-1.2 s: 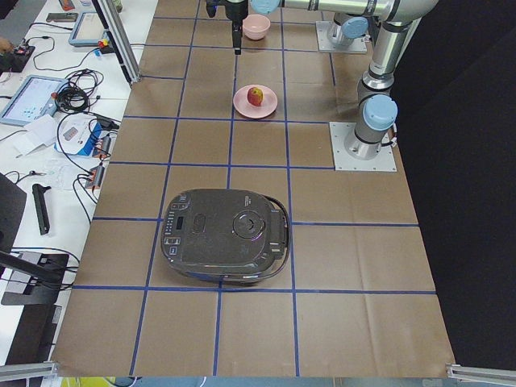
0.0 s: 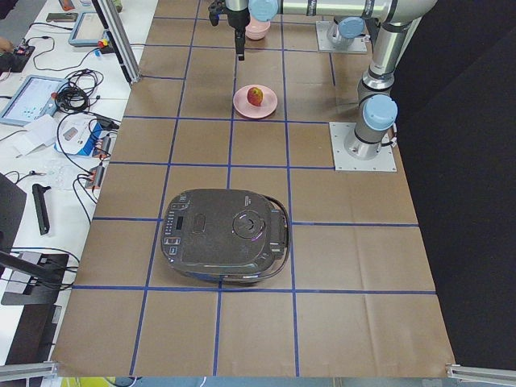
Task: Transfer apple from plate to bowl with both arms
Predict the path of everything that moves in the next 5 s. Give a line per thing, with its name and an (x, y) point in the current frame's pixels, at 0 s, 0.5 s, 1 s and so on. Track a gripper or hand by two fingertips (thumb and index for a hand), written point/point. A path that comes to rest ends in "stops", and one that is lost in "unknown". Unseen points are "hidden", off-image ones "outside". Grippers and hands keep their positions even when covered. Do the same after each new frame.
red-yellow apple: (255, 96) (255, 96) (255, 96) (255, 96) (255, 96) (253, 94) (252, 86) (254, 70) (257, 58) (255, 53) (252, 50)
pink bowl: (256, 27) (256, 27) (256, 27) (254, 26) (249, 25) (246, 31) (246, 42) (250, 49) stops
right gripper: (241, 60)/(241, 51) (248, 77)/(247, 67) (254, 93)/(253, 82) (257, 101)/(256, 91) (257, 101)/(256, 92) (255, 100)/(255, 91) (255, 91)/(254, 82) (258, 75)/(257, 67) (263, 63)/(260, 55) (262, 57)/(258, 49) (258, 53)/(254, 45)
left gripper: outside outside (256, 20)/(255, 15) (254, 19)/(253, 14) (251, 17)/(250, 14) (248, 23)/(248, 21) (247, 33)/(247, 30) (250, 40)/(250, 36) (246, 40)/(246, 34) outside outside
human hand on the left: (14, 46)/(11, 52) (14, 46)/(11, 52) (14, 46)/(11, 52) (14, 46)/(11, 52) (14, 46)/(11, 52) (14, 46)/(11, 52) (14, 46)/(11, 52) (14, 46)/(11, 52) (14, 46)/(11, 52) (25, 39)/(25, 41) (41, 29)/(47, 26)

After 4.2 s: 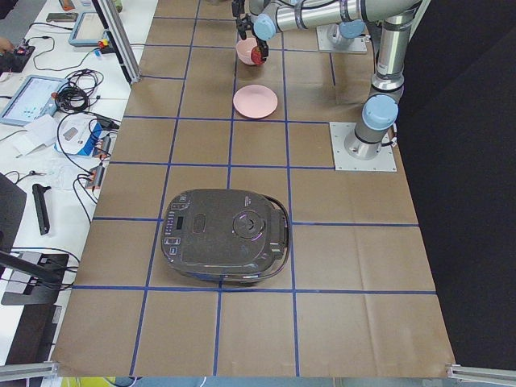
red-yellow apple: (258, 55) (254, 52) (250, 49) (249, 48) (251, 50) stops
right gripper: (264, 59)/(261, 51) (261, 55)/(257, 48) (257, 52)/(253, 44) (254, 48)/(250, 41) (252, 45)/(249, 36) (250, 41)/(248, 32) (245, 48)/(244, 39) (241, 53)/(242, 43) stops
human hand on the left: (14, 46)/(11, 52) (31, 36)/(33, 36) (47, 25)/(54, 21) (49, 20)/(58, 13) (37, 18)/(46, 12) (26, 17)/(34, 11) (26, 17)/(33, 12) (30, 17)/(36, 13) (41, 19)/(49, 13) (52, 21)/(61, 14) (33, 36)/(41, 30)

